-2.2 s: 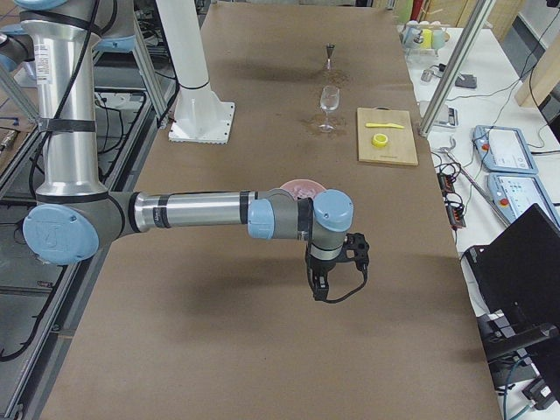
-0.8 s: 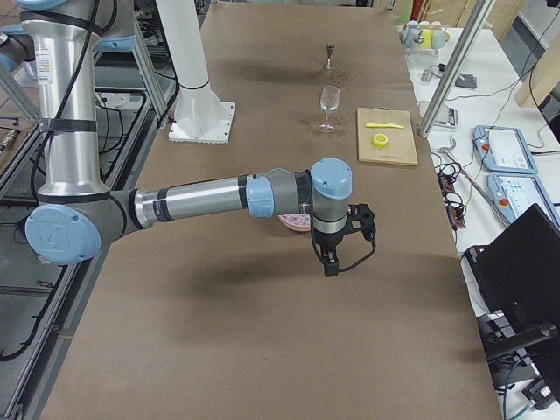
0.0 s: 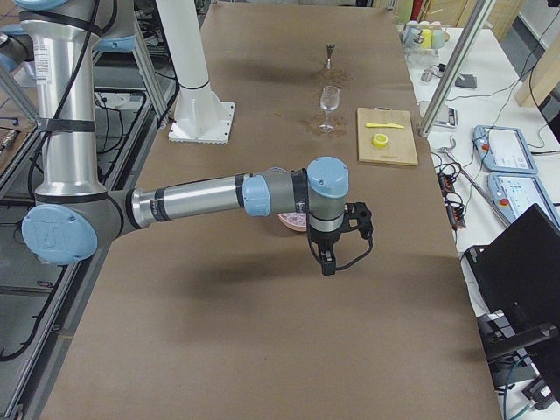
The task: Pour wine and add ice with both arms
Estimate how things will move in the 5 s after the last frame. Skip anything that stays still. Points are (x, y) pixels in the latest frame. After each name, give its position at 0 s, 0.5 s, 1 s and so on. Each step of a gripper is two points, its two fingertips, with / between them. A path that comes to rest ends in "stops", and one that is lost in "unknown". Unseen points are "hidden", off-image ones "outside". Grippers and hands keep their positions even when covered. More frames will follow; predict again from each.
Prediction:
robot's left gripper: outside outside outside outside outside outside/(334, 5) (331, 7)/(335, 15) (331, 21)/(338, 30) (332, 33)/(340, 41) (330, 41)/(338, 50) (327, 46)/(335, 55)
robot's right gripper: (320, 243)/(326, 272) (318, 247)/(323, 277) (317, 249)/(322, 279) stops

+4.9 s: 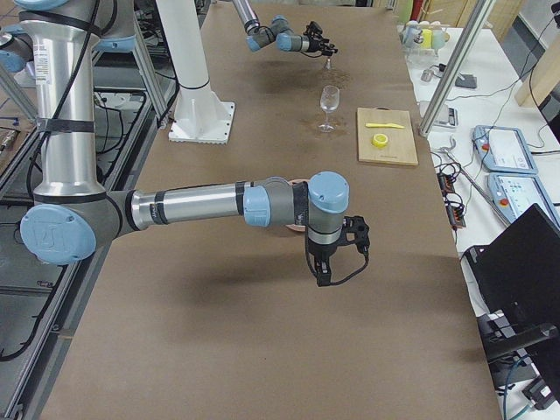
metal jigger: (329, 57) (329, 57) (329, 57) (329, 57) (329, 57) (329, 56) (330, 56) (331, 51) (332, 43) (334, 35) (329, 37)
robot's left gripper: (328, 45)/(335, 55) (327, 51)/(334, 60) (329, 54)/(335, 61) (330, 56)/(335, 61) (331, 57)/(334, 61) (332, 58)/(334, 61) (333, 59)/(335, 61) (334, 57)/(336, 59) (339, 47)/(340, 48) (342, 37)/(343, 38) (338, 43)/(338, 44)

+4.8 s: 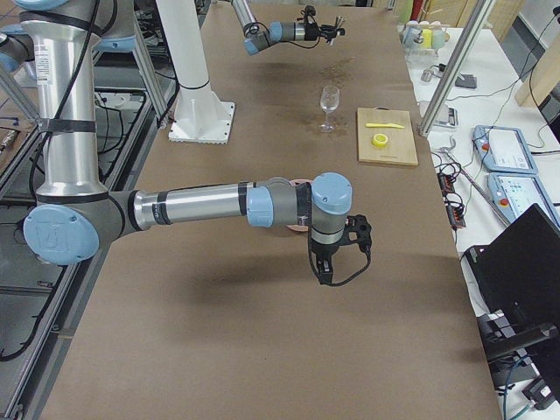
metal jigger: (335, 31) (322, 45) (315, 54) (309, 62) (312, 66) (316, 69) (317, 72) (318, 74) (319, 77) stops
robot's left gripper: (342, 35)/(343, 37) (331, 52)/(330, 53) (319, 64)/(316, 66) (315, 74)/(312, 76) (320, 79)/(317, 80) (322, 82)/(319, 83) (323, 84)/(321, 86) (323, 88)/(320, 89) stops

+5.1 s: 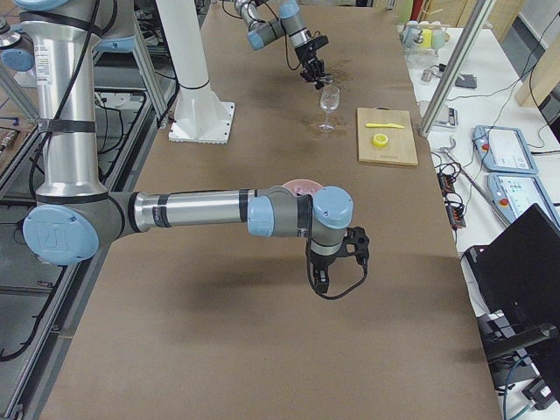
metal jigger: (319, 80) (320, 80) (320, 80) (321, 80) (321, 80) (321, 81) (321, 81) (324, 72) (333, 52) (340, 34) (345, 21)
robot's left gripper: (321, 91)/(318, 92) (321, 89)/(319, 91) (321, 89)/(318, 92) (321, 89)/(318, 92) (321, 89)/(318, 92) (321, 89)/(318, 92) (321, 89)/(318, 91) (324, 83)/(321, 85) (335, 64)/(332, 66) (343, 46)/(341, 48) (350, 31)/(350, 32)

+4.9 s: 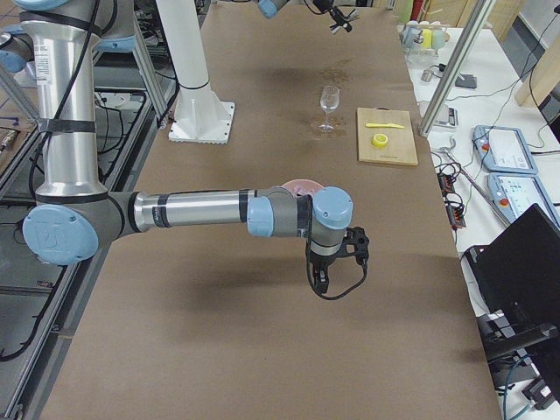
metal jigger: (345, 22) (343, 17) (342, 13) (340, 19) (338, 24) (337, 30) (335, 35) (335, 40) (335, 44) stops
robot's left gripper: (349, 33)/(349, 34) (351, 22)/(352, 23) (346, 16)/(349, 17) (343, 21)/(345, 22) (339, 29)/(342, 31) (337, 35)/(339, 36) (337, 39)/(339, 40) (335, 40)/(340, 43) stops

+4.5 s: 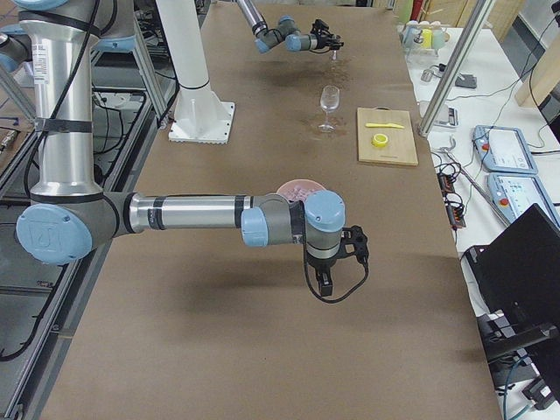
robot's left gripper: (332, 40)/(341, 47) (333, 38)/(341, 46) (328, 30)/(333, 40) (325, 19)/(326, 30) outside/(321, 5) outside outside outside stops
robot's right gripper: (318, 261)/(324, 291) (317, 261)/(324, 291) (318, 260)/(324, 290) (317, 260)/(323, 290) (317, 260)/(323, 291) (317, 261)/(323, 292) (316, 263)/(322, 293) (316, 264)/(322, 294) (315, 267)/(320, 297) (312, 270)/(317, 301) (331, 254)/(341, 283)

